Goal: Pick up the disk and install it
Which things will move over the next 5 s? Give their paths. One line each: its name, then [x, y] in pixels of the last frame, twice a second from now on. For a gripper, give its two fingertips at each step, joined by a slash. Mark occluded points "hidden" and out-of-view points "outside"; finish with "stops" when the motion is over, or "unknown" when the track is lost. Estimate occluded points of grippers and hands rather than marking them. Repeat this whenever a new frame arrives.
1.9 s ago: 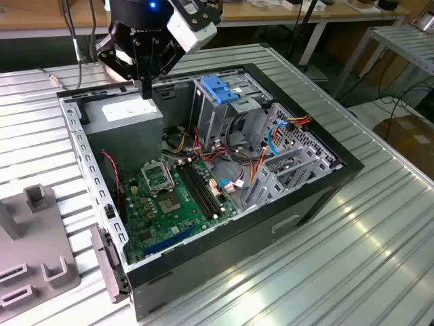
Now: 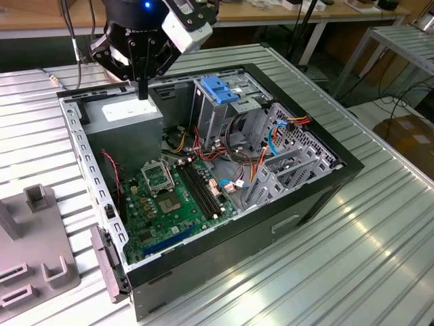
gripper: [143, 98]/[143, 98] [142, 98]/[142, 98] [141, 98]/[141, 98] [140, 99]/[140, 99] [139, 99]/[139, 99] [138, 99]/[137, 99] [135, 100]/[135, 100] [131, 101]/[131, 101] [128, 101]/[127, 101] [124, 102]/[124, 102] [120, 103]/[120, 103]

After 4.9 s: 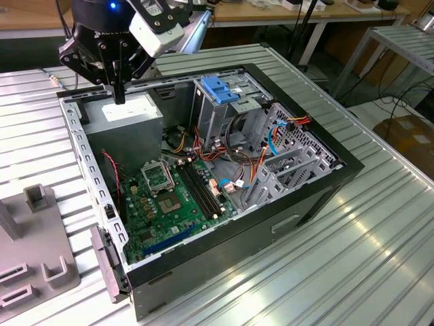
gripper: [121, 103]/[121, 103] [118, 103]/[118, 103] [116, 104]/[116, 104] [113, 104]/[113, 104] [111, 105]/[111, 105] [107, 105]/[107, 105] [105, 106]/[105, 106] [102, 107]/[102, 107] [98, 107]/[98, 107] [94, 108]/[94, 108] [89, 109]/[89, 109]

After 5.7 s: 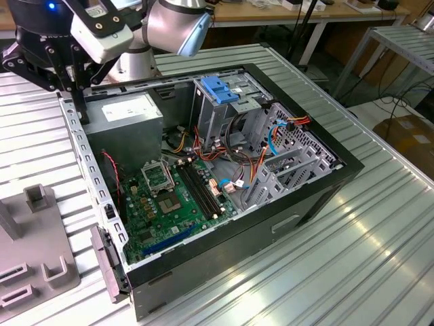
gripper: [83, 110]/[83, 110] [80, 111]/[80, 111] [77, 111]/[77, 111] [74, 112]/[73, 112] [70, 113]/[70, 113] [66, 113]/[65, 113] [60, 114]/[60, 114] [57, 115]/[56, 115] [52, 116]/[52, 116] [48, 117]/[47, 117] [43, 118]/[43, 118]

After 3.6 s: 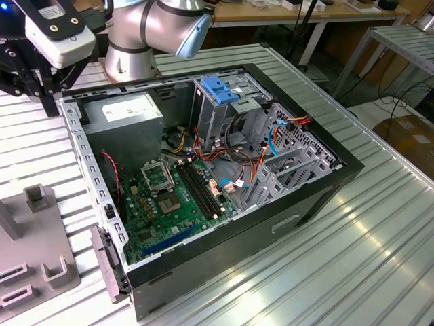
gripper: [56, 115]/[56, 115] [51, 116]/[51, 116] [47, 117]/[47, 117] [42, 118]/[42, 118] [38, 119]/[37, 119] [34, 120]/[34, 120] [28, 121]/[28, 121] [23, 122]/[23, 122] [18, 123]/[18, 123] [13, 124]/[13, 124] [8, 125]/[8, 125]

